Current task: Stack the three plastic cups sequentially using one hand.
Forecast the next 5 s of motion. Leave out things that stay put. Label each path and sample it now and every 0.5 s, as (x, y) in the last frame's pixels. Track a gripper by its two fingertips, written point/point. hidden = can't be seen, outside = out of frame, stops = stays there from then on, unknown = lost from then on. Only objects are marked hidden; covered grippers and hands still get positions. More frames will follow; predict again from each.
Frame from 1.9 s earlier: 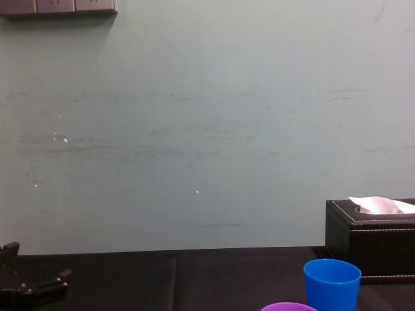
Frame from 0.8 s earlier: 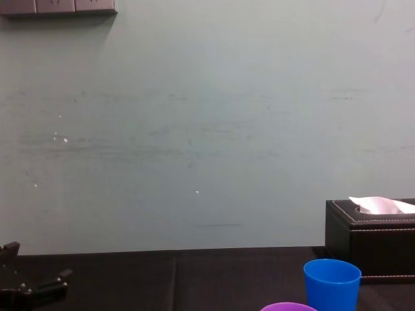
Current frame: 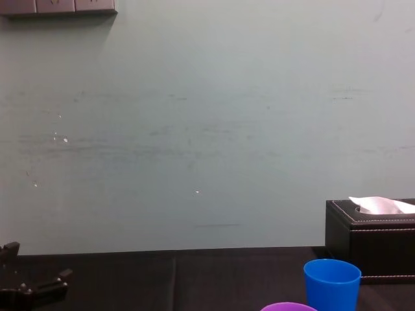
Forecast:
yellow plastic cup: hidden (409, 308) (403, 275) (379, 224) (359, 226) (338, 228) (335, 240) (333, 251) (333, 261) (332, 272) (332, 282)
right gripper: outside outside (390, 269)/(414, 255) (354, 207)/(393, 198) (334, 210)/(372, 200) (314, 213)/(351, 203) (312, 226)/(349, 215) (309, 239)/(348, 227) (309, 249)/(348, 236) (308, 252)/(350, 238) (307, 252)/(353, 238)

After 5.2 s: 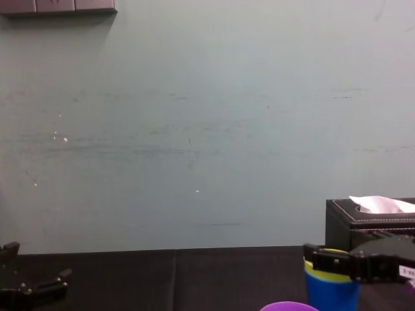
purple plastic cup: (289, 308) (289, 308) (289, 308) (289, 308) (288, 308) (285, 307) (281, 307) (280, 306) (280, 306) (283, 305) (285, 299)
right gripper: (306, 253)/(354, 238) (311, 240)/(360, 222) (354, 306)/(401, 268) outside outside outside (259, 310)/(311, 310) (255, 310)/(308, 310) (247, 310)/(302, 310) (249, 310)/(298, 310) (250, 310)/(300, 296)

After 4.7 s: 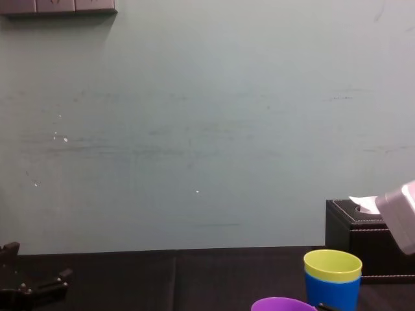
purple plastic cup: (283, 305) (287, 295) (313, 238) (332, 211) (335, 219) (335, 235) (335, 250) (335, 259) (335, 262) (334, 272) (333, 277)
right gripper: (250, 310)/(297, 310) (250, 310)/(302, 286) (278, 222)/(326, 207) (298, 196)/(344, 182) (303, 205)/(348, 191) (304, 222)/(349, 208) (304, 239)/(349, 224) (304, 249)/(349, 232) (304, 246)/(351, 228) (306, 236)/(354, 219) (321, 237)/(365, 219)

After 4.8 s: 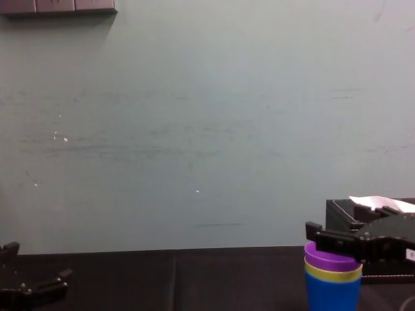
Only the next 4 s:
right gripper: (308, 231)/(356, 213) (340, 246)/(379, 227) (372, 261)/(401, 242) (392, 269)/(414, 250) stops

